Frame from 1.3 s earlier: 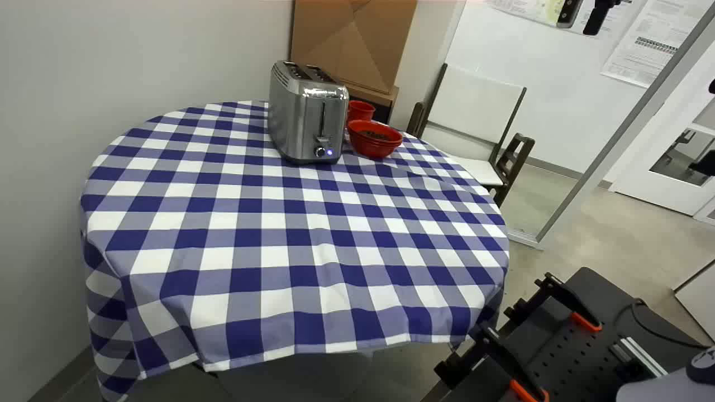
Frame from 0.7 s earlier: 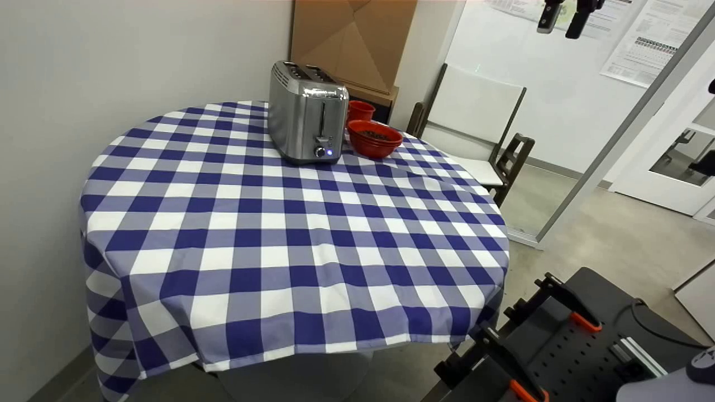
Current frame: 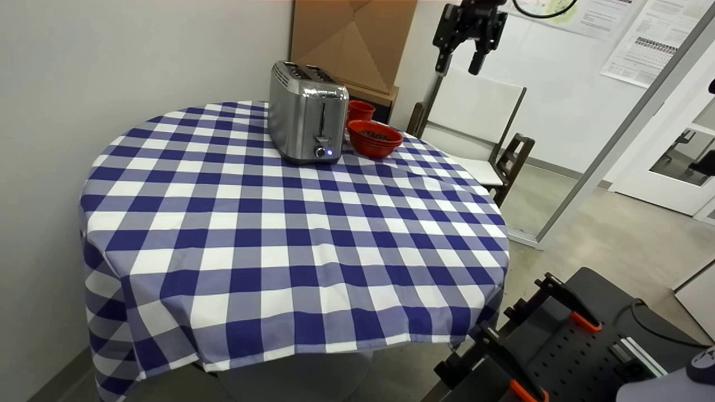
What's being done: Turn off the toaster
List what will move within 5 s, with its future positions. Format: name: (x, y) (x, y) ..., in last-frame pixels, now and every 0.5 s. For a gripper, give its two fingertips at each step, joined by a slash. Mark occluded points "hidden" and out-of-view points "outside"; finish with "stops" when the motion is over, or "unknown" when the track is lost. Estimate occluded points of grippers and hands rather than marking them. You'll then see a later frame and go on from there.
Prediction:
gripper: (472, 73)/(442, 75) (425, 108)/(394, 113) (397, 129)/(367, 135) (384, 146)/(354, 153) (375, 154)/(345, 161) (367, 156)/(338, 162) (364, 154)/(334, 158) (360, 154)/(330, 158) (364, 152)/(334, 156) (364, 153)/(335, 157) (363, 157)/(333, 161)

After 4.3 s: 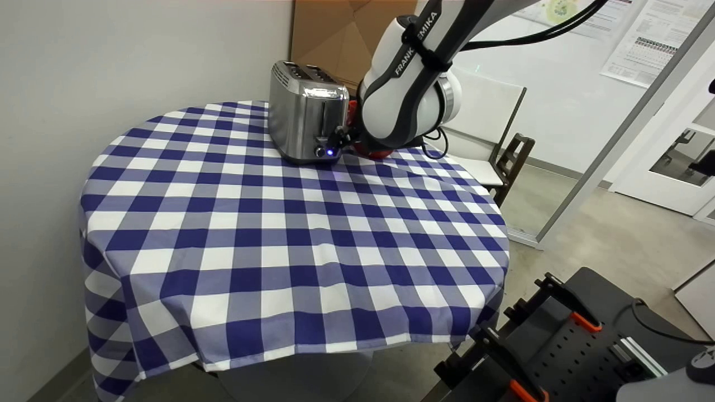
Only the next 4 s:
toaster lever: (323, 138) (323, 138) (323, 138) (323, 138) (323, 138) (324, 131) (327, 116) stops
gripper: (365, 152)/(335, 155) (363, 156)/(333, 160) (362, 154)/(332, 157) (363, 151)/(333, 154) (366, 161)/(337, 166) (362, 155)/(333, 159) (359, 155)/(330, 159) (362, 173)/(331, 178) (397, 170)/(366, 174)

